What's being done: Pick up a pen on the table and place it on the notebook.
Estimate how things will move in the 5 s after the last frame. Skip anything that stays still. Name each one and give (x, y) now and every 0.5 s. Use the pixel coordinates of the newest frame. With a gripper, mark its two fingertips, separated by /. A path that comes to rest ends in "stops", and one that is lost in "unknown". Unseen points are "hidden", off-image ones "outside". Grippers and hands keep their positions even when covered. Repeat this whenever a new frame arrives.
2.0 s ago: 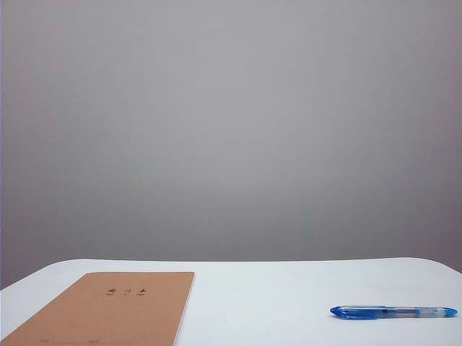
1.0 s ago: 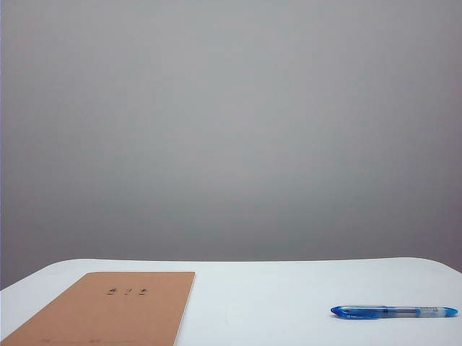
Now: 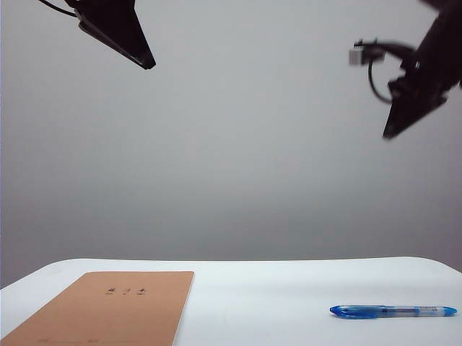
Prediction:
blue pen: (394, 312) (394, 312) (394, 312) (394, 312) (393, 310) (389, 307) (368, 288) (316, 237) (264, 187) (188, 167) (154, 191)
robot's left gripper: (150, 69)/(154, 68) (159, 70)/(162, 69) (162, 80)/(165, 78) (163, 80)/(165, 78) (164, 79)/(167, 77) (165, 78)/(168, 76) (167, 76)/(170, 74) (170, 72)/(173, 71) (156, 79)/(161, 78) (78, 56)/(85, 54) (36, 14)/(43, 13)
robot's right gripper: (386, 131)/(386, 131) (383, 242)/(380, 224) (381, 285)/(370, 261) (393, 320)/(380, 293) (387, 319)/(381, 305) (378, 319)/(377, 316) (375, 318)/(374, 315) (332, 263)/(332, 262) (275, 188)/(277, 188) (175, 159)/(177, 160) (136, 202)/(140, 203)

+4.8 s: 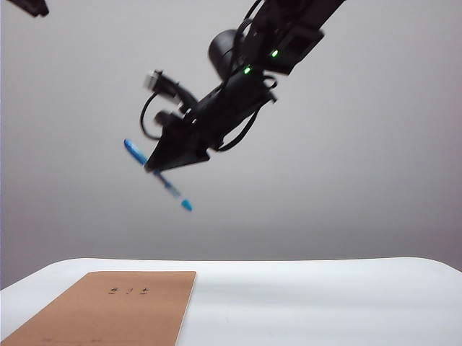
blue pen: (157, 174) (148, 222) (130, 274) (131, 301) (127, 308) stops
robot's left gripper: (41, 17)/(49, 17) (36, 19)/(43, 17) (37, 21)/(44, 18) (29, 27)/(36, 22) (5, 35)/(11, 30) (6, 36)/(12, 31) outside outside outside outside outside
robot's right gripper: (143, 167)/(147, 168) (133, 216)/(137, 217) (106, 263)/(112, 264) (113, 297)/(120, 296) (110, 296)/(120, 296) (90, 293)/(145, 292) (131, 177)/(178, 190) outside/(271, 13) outside outside outside

